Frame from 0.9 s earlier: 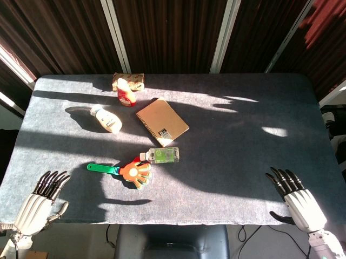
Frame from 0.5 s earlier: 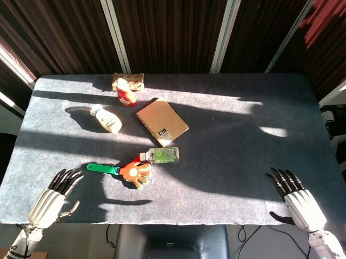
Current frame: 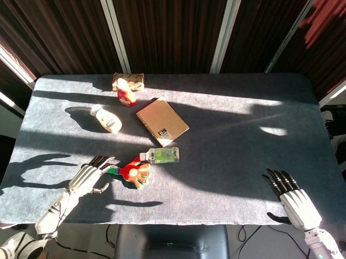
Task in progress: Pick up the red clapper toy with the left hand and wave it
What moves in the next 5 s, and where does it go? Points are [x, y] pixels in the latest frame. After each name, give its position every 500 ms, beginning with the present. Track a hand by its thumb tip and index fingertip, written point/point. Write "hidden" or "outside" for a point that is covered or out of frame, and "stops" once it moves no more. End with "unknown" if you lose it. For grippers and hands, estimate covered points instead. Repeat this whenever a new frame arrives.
red hand-shaped clapper toy with green handle: [124, 172] [124, 172] [123, 172] [122, 172] [124, 170] [124, 168] [121, 160] [97, 146] [112, 157] [82, 134] [93, 142]
left robot hand: [108, 183]/[115, 158] [113, 177]/[117, 152] [115, 175]/[118, 153] [115, 176]/[119, 153] [116, 175]/[120, 159] [116, 173]/[120, 162] [112, 168]/[115, 157] [96, 160]/[95, 145] [106, 167]/[107, 155] [90, 148]/[80, 138] [93, 156]/[91, 142]

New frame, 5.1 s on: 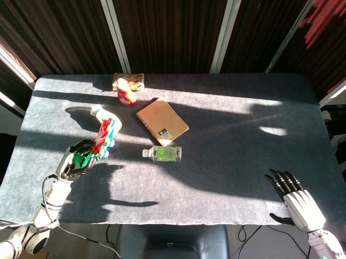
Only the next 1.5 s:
red hand-shaped clapper toy with green handle: [97, 145] [131, 168] [127, 171] [126, 172]
left robot hand: [95, 159]/[95, 144] [122, 174]/[127, 163] [117, 175]/[122, 154] [102, 183]/[109, 159]

